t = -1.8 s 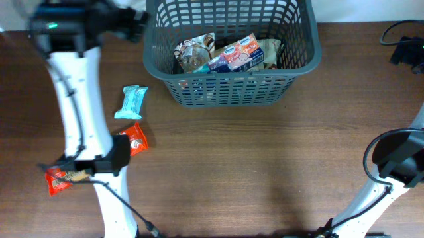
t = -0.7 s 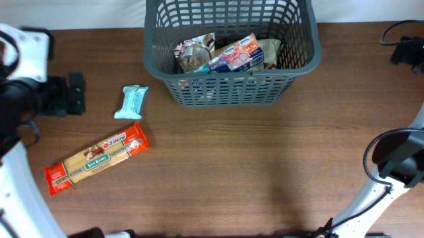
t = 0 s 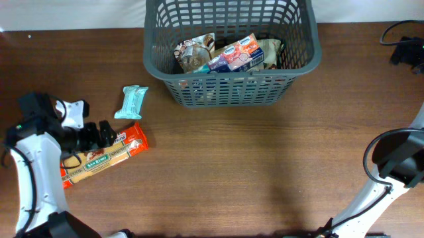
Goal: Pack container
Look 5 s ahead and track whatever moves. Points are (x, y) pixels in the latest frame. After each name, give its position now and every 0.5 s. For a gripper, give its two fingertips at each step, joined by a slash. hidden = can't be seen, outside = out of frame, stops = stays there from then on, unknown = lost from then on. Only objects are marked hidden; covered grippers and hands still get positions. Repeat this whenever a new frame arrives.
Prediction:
robot's left gripper: (85, 144)/(115, 136) (76, 153)/(104, 135) (78, 157)/(97, 130) (91, 165)/(99, 136) (99, 179)/(96, 151) (102, 179)/(95, 152) (96, 179)/(90, 153) (97, 181)/(92, 155) (95, 176)/(90, 150) stops

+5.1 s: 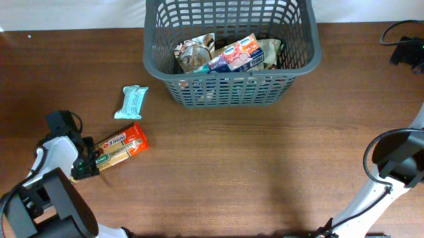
spaghetti packet with red ends: (96, 159) (94, 157) (89, 130) (80, 48) (116, 5) (153, 7) (171, 17) (189, 27) (199, 35) (201, 43) (203, 48)
robot's left gripper: (92, 173)/(89, 154) (88, 161)/(87, 160) (86, 141)/(87, 140) (53, 17)/(55, 15) outside outside outside (195, 9)/(196, 9) (193, 18)/(194, 19) (193, 19)/(194, 19) (188, 16)/(200, 17)

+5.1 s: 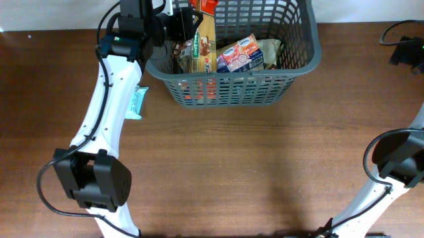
robot's left gripper: (187, 15)/(201, 16) outside (48, 44)/(90, 31) (53, 77)/(92, 62) (89, 82)/(123, 74) (107, 88)/(137, 83) (115, 94)/(143, 90) (118, 96)/(145, 92) (126, 106)/(152, 102) (131, 108)/(151, 105) (140, 107)/(141, 107)

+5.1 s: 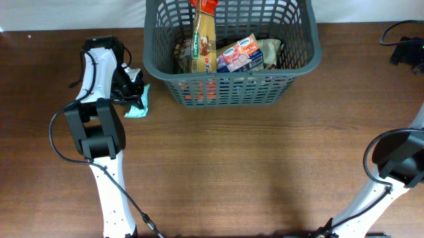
small light blue packet: (137, 101) (114, 71) (144, 40) (193, 10) (202, 23) (207, 39) (213, 56) (229, 83) stops
robot's left gripper: (140, 108)/(141, 107) (121, 80)/(123, 79) (108, 19)/(109, 19) outside (207, 17)/(209, 18) (206, 36)/(207, 37) (194, 40)/(216, 45) (184, 18)/(216, 26) (60, 7)/(117, 9) outside/(64, 71) (12, 120)/(69, 108)

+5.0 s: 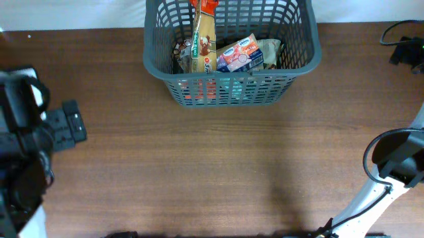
robot's left gripper: (14, 124)/(69, 112) (67, 151)/(108, 139) (94, 144)/(129, 135) stops
robot's right gripper: (396, 62)/outside (396, 62)/outside (386, 60)/(421, 73) (393, 61)/outside (368, 103)/(413, 115) (350, 137)/(393, 146) (343, 144)/(386, 150) (344, 145)/(387, 151) (359, 128)/(416, 126) (324, 128)/(370, 121) (317, 137)/(359, 132)

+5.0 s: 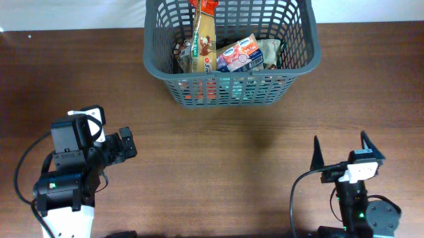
robot's left gripper: (94, 144)/(130, 135) (94, 144)/(130, 135) (94, 144)/(130, 135) (94, 144)/(130, 135) (94, 144)/(130, 135) (94, 144)/(130, 135) (94, 144)/(130, 135) (79, 93)/(122, 91) (67, 103)/(120, 109) (84, 131)/(132, 138) (88, 137)/(133, 142)
robot's right gripper: (317, 137)/(359, 132) (313, 140)/(354, 135) (319, 135)/(356, 135) (318, 138)/(351, 143) stops

